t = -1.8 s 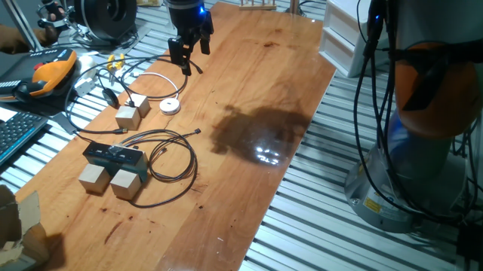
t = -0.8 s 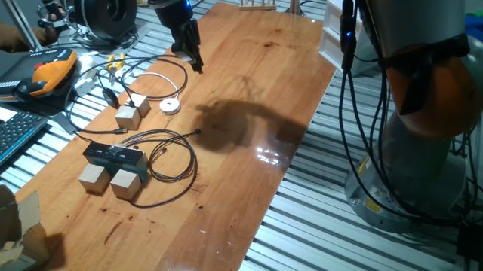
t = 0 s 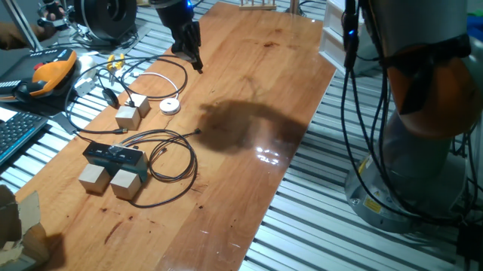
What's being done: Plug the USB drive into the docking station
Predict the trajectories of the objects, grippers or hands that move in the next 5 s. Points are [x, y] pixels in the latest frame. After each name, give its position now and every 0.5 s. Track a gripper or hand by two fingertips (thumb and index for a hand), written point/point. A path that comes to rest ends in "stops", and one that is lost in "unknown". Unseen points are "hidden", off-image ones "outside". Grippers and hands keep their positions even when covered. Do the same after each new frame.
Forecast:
gripper: [197, 67]/[197, 67] [197, 67]/[197, 67] [197, 67]/[197, 67] [195, 68]/[195, 68] [171, 79]/[171, 79] [160, 78]/[160, 78] [160, 77]/[160, 77] [152, 81]/[157, 76] [136, 86]/[146, 75] [131, 93]/[140, 82] [126, 95]/[135, 84]

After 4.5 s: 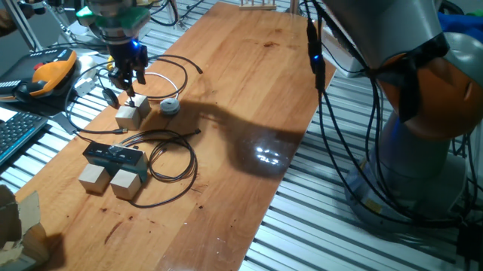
gripper: [131, 93]/[140, 82] [126, 95]/[135, 84] [126, 102]/[135, 91] [126, 104]/[135, 94] [125, 105]/[134, 94] [122, 104]/[131, 93] [122, 104]/[130, 93] [124, 102]/[129, 96] [124, 106]/[131, 97] [127, 106]/[132, 100] [130, 103]/[131, 101]

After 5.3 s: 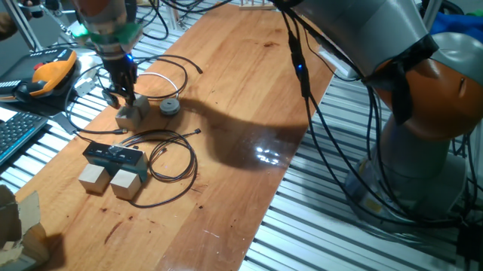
black USB drive with short cable: [115, 96] [112, 97] [110, 99] [112, 103] [114, 105] [114, 106] [114, 106] [110, 111] [109, 121] [112, 129] [113, 135]
gripper: [129, 102]/[130, 100] [119, 97]/[121, 95] [113, 102]/[115, 100] [117, 112]/[119, 110] [118, 113]/[120, 112] [118, 113]/[120, 111] [119, 113]/[120, 111] [117, 113]/[119, 111] [112, 118]/[114, 116] [117, 132]/[119, 130] [120, 143]/[122, 141]

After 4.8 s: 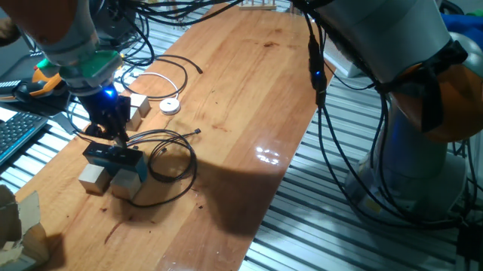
gripper: [120, 140]/[122, 137] [118, 147]/[120, 145] [117, 150]/[119, 147] [117, 149]/[119, 147] [117, 149]/[119, 146] [117, 150]/[119, 147] [117, 150]/[119, 147] [118, 150]/[119, 148] stops

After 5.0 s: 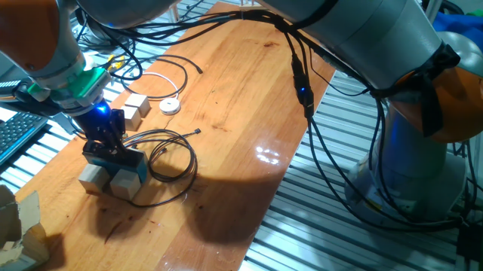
human hand: outside outside outside outside outside outside outside outside [5, 116]/[14, 125] outside [15, 111]/[23, 122]
gripper: [119, 153]/[120, 151] [119, 154]/[121, 151] [119, 154]/[121, 151] [115, 155]/[122, 146] [111, 143]/[118, 134] [108, 119]/[115, 110] [112, 87]/[112, 87] [127, 67]/[127, 67] [138, 60]/[138, 60] stops

